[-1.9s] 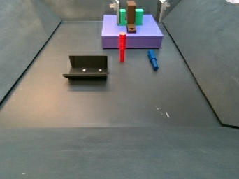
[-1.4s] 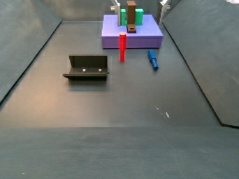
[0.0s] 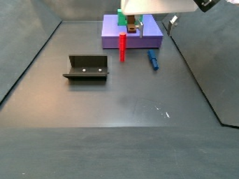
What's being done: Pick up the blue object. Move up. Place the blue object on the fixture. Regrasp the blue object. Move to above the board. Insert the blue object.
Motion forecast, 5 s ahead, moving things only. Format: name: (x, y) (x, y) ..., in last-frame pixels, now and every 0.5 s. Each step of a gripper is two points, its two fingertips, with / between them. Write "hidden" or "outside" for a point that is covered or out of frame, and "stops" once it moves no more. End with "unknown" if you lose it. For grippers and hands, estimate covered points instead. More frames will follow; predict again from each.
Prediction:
blue peg: (153, 60) (153, 60) (153, 60) (153, 60) (154, 60) (156, 60) (156, 61) (157, 61) (157, 59) (160, 46) (157, 41)
gripper: (140, 36)/(167, 35) (141, 38)/(165, 37) (142, 45)/(164, 44) (142, 52)/(164, 51) (142, 54)/(164, 52) (142, 54)/(164, 53) (149, 53)/(159, 53) (149, 52)/(159, 51) (149, 50)/(159, 50) (151, 37)/(162, 37) (149, 32)/(161, 32)

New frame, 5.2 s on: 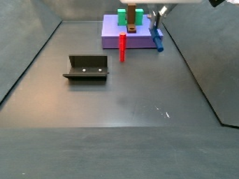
blue peg: (156, 38) (147, 39) (135, 35) (122, 30) (109, 30) (98, 37) (92, 52) (88, 55) (84, 56) (81, 57) (80, 58)
gripper: (146, 27)/(159, 27) (137, 26)/(152, 26) (124, 15)/(139, 16) (116, 15)/(131, 16) (100, 12)/(115, 15) (91, 24)/(105, 26) (86, 41)/(98, 43) (79, 41)/(92, 43) (74, 45)/(86, 46) (65, 45)/(92, 48) (63, 41)/(90, 42)

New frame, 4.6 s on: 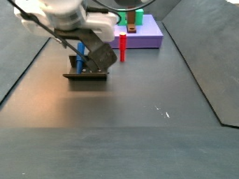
gripper: (65, 45)/(92, 48) (63, 39)/(90, 41) (62, 34)/(89, 40) (59, 34)/(86, 40) (58, 36)/(86, 39) (60, 41)/(88, 44) (61, 47)/(87, 48) (65, 48)/(92, 49) (65, 52)/(92, 53) (72, 52)/(84, 53) (72, 52)/(84, 53)

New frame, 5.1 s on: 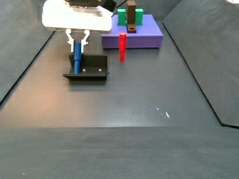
gripper: (71, 52)/(83, 53) (72, 49)/(84, 49) (64, 20)/(77, 21) outside outside outside outside outside outside outside outside

